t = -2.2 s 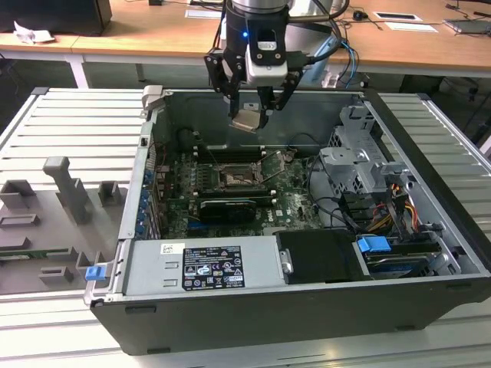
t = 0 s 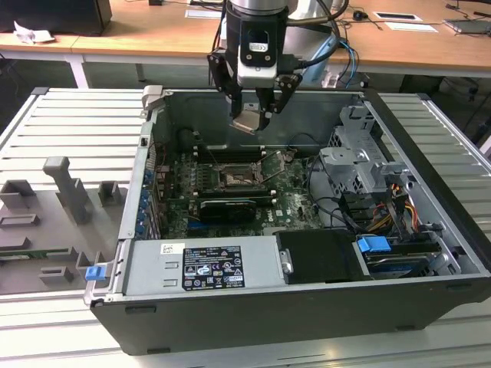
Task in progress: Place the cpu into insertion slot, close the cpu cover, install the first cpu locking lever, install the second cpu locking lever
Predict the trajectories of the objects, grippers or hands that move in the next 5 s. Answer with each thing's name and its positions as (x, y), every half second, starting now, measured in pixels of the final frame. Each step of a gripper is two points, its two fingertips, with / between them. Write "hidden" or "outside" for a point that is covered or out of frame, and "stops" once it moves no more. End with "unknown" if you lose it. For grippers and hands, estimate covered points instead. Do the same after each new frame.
silver square CPU: (248, 122) (248, 123) (249, 124) (249, 126) (249, 127) (249, 128) (248, 130) (248, 132) (248, 134) (247, 137) (246, 142)
gripper: (261, 130)/(238, 121) (262, 132)/(239, 121) (262, 134)/(241, 122) (261, 136)/(241, 123) (260, 137)/(241, 124) (260, 139)/(242, 125) (259, 142)/(244, 127) (258, 145)/(245, 129) (258, 147)/(247, 130) (257, 150)/(248, 133) (254, 158)/(249, 141)

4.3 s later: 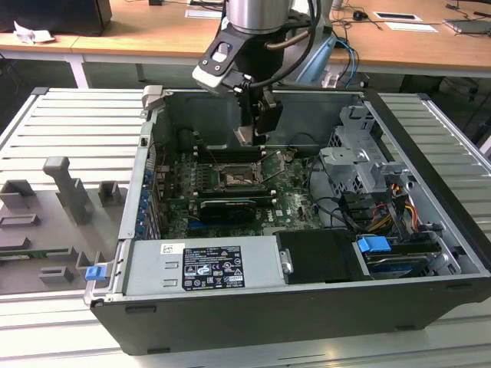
silver square CPU: (248, 135) (246, 140) (245, 146) (243, 151) (242, 156) (241, 160) (241, 162) (240, 165) (240, 168) (239, 170) (239, 172)
gripper: (257, 148)/(248, 131) (255, 154)/(248, 137) (253, 161)/(249, 144) (247, 166)/(243, 149) (246, 169)/(243, 152) (245, 173)/(242, 156) (244, 176)/(241, 159) (242, 177)/(240, 160) (241, 180)/(238, 164) (239, 182)/(237, 166) (239, 184)/(237, 168)

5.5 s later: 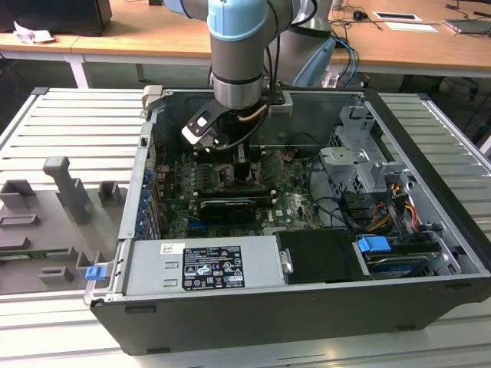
gripper: (240, 186)/(238, 170) (239, 186)/(238, 170) (239, 187)/(237, 171) (239, 187)/(237, 171) (240, 188)/(237, 169) (239, 187)/(238, 171) (239, 188)/(238, 170) (239, 188)/(238, 169) (240, 185)/(238, 167) (239, 181)/(239, 170) (239, 175)/(239, 173)

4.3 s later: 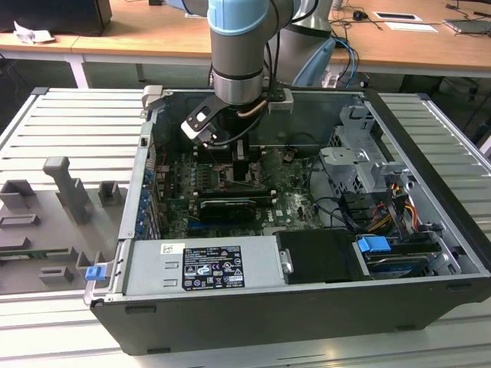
gripper: (240, 183)/(238, 168) (239, 178)/(239, 171) (239, 174)/(239, 174) (239, 173)/(239, 173) (241, 172)/(241, 172) (242, 171)/(242, 171) (243, 167)/(243, 166) (243, 162)/(243, 162) (244, 162)/(244, 162) (248, 162)/(248, 162) (250, 160)/(250, 159)

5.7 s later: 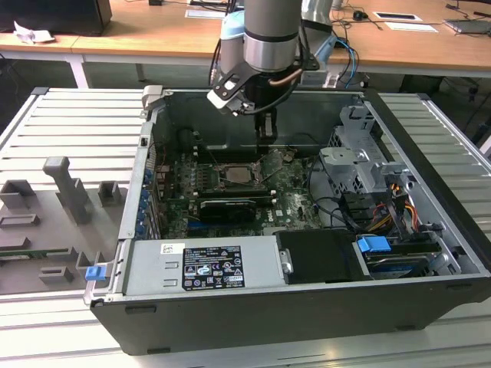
metal CPU socket cover: (271, 166) (271, 166) (271, 166) (271, 166) (270, 165) (269, 165) (267, 164) (264, 163) (262, 163) stops
gripper: (260, 156)/(260, 156) (277, 156)/(277, 156) (280, 156)/(280, 156) (287, 157)/(287, 157) (290, 159)/(290, 159) (287, 161)/(287, 161) (282, 161)/(282, 161) (278, 161)/(278, 161) (275, 161)/(275, 161) stops

